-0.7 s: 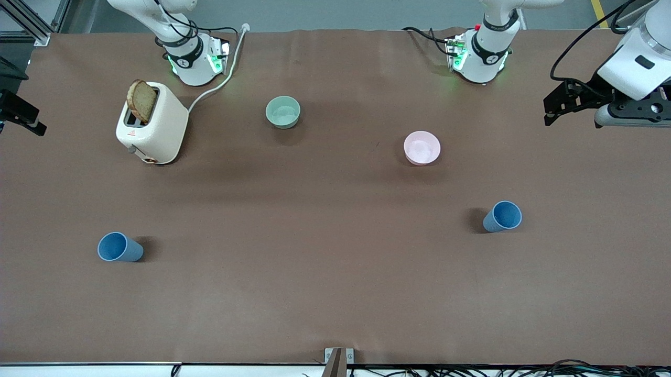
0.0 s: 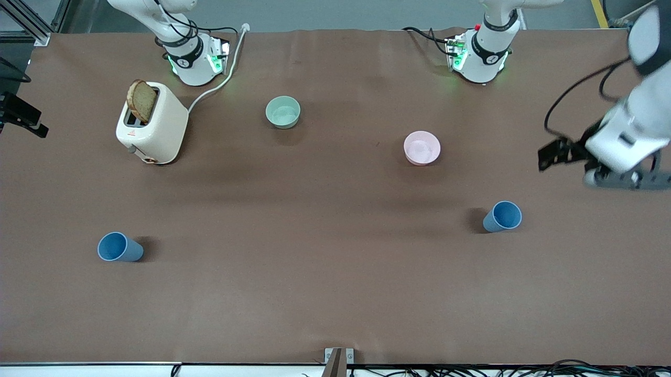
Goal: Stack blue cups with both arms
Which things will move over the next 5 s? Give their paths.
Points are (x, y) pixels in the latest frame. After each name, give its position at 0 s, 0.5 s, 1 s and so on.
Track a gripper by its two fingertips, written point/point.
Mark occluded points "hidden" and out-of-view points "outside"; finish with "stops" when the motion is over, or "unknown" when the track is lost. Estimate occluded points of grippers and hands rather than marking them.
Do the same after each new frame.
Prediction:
blue cup: (120, 247) (120, 247) (120, 247) (120, 247) (120, 247) (120, 245) (119, 236) (92, 208) (69, 167) (72, 148) (117, 156)
blue cup: (502, 217) (502, 217) (500, 215) (490, 209) (480, 203) (411, 180) (349, 169) (335, 171) stops
robot's left gripper: (542, 167)/(585, 169) (519, 219)/(552, 220) (509, 214)/(534, 215) (511, 216)/(518, 216) (502, 212)/(504, 212) (421, 175)/(422, 175) (360, 166)/(361, 165) (348, 168)/(350, 167) (344, 172)/(345, 171) (341, 181)/(356, 176) (390, 192)/(424, 180)
robot's right gripper: (0, 133)/(45, 134) (5, 150)/(47, 153) (33, 207)/(67, 209) (68, 232)/(97, 234) (88, 239)/(113, 240) (103, 242)/(115, 242) (109, 239)/(111, 239) (75, 208)/(76, 208) (44, 159)/(46, 159) (57, 147)/(59, 147) (85, 154)/(87, 154)

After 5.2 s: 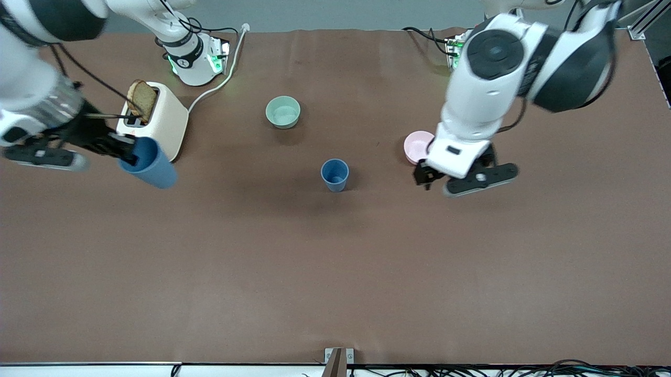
blue cup: (148, 163) (251, 172) (326, 176) (335, 165) (335, 166) (335, 168) stops
robot's left gripper: (429, 187)/(467, 177) (513, 172)/(559, 172) (552, 150)/(599, 154) (556, 131)/(602, 134) (555, 125)/(601, 128) (554, 123)/(600, 126) (552, 124)/(598, 126) (552, 127)/(597, 125) (553, 128)/(598, 126) stops
robot's right gripper: (133, 162)/(135, 162) (257, 177)/(258, 178) (312, 175)/(313, 176) (321, 163)/(323, 163) (322, 164)/(323, 164) (323, 162)/(324, 162) (322, 170)/(328, 170) (289, 171)/(318, 173) (148, 184)/(181, 188) (53, 164)/(87, 169) outside/(40, 126)

